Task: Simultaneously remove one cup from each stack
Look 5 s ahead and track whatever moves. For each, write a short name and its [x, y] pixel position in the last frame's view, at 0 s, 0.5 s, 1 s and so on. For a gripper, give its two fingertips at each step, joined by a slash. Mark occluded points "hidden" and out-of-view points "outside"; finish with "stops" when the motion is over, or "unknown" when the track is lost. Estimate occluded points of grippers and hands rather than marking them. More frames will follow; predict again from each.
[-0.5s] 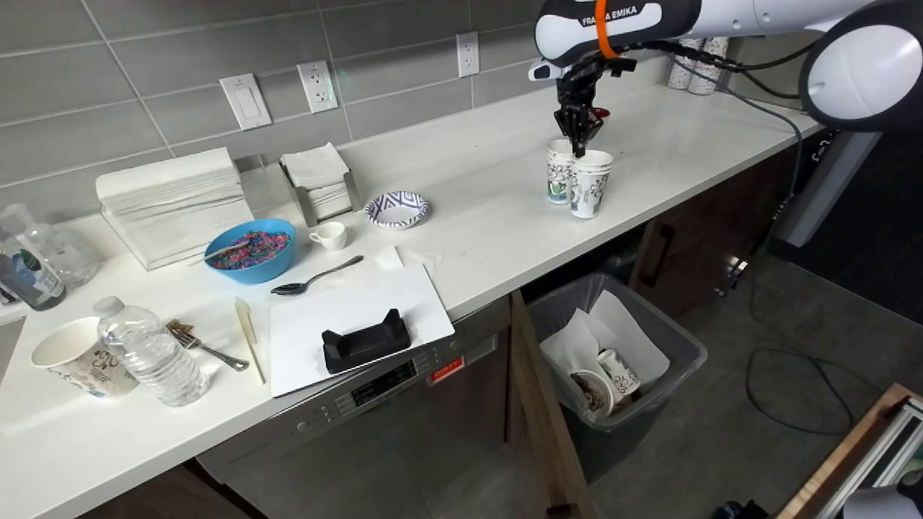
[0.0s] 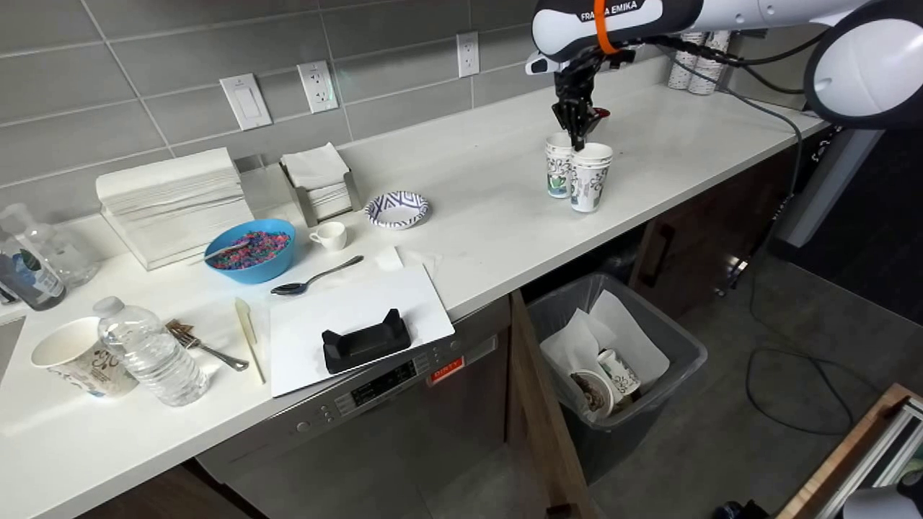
patterned paper cup: [561, 160] [562, 158] [562, 154] [564, 131] [568, 107] [593, 92] [617, 76] [630, 102] [625, 127] [619, 143] [616, 148]
patterned paper cup: [590, 173] [591, 171] [591, 167] [593, 141] [596, 118] [621, 104] [646, 89] [660, 114] [653, 139] [643, 155] [639, 159]
gripper: [578, 148]/[580, 148] [578, 147]/[580, 148] [580, 141]/[581, 142] [581, 115]/[583, 116] [585, 89]/[587, 89] [599, 67]/[601, 68] [638, 60]/[640, 61] [652, 86]/[654, 87] [644, 116]/[646, 117] [636, 130]/[637, 131] [631, 136]/[633, 136]

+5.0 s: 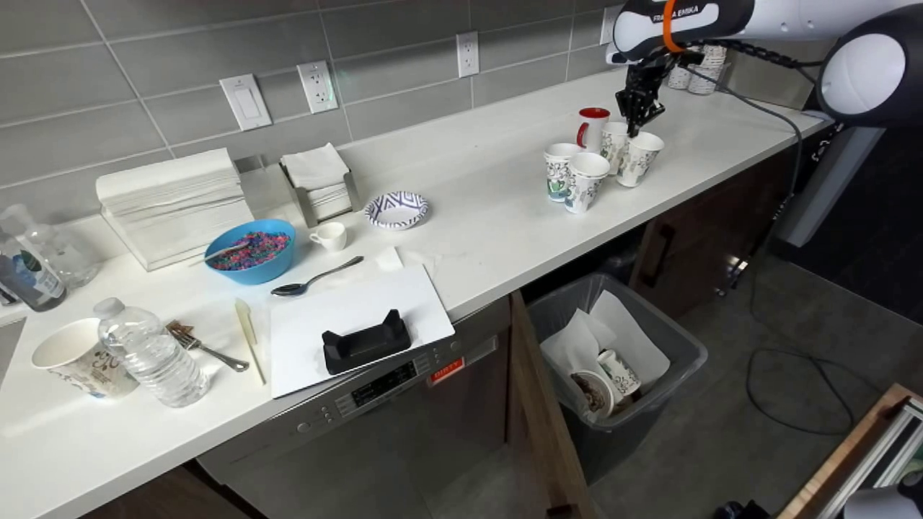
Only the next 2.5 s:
gripper: [631, 136]/[633, 136] [624, 135]/[634, 140] [615, 121]/[639, 134] [614, 109]/[635, 124] [606, 75]/[613, 92] [610, 61]/[599, 79]

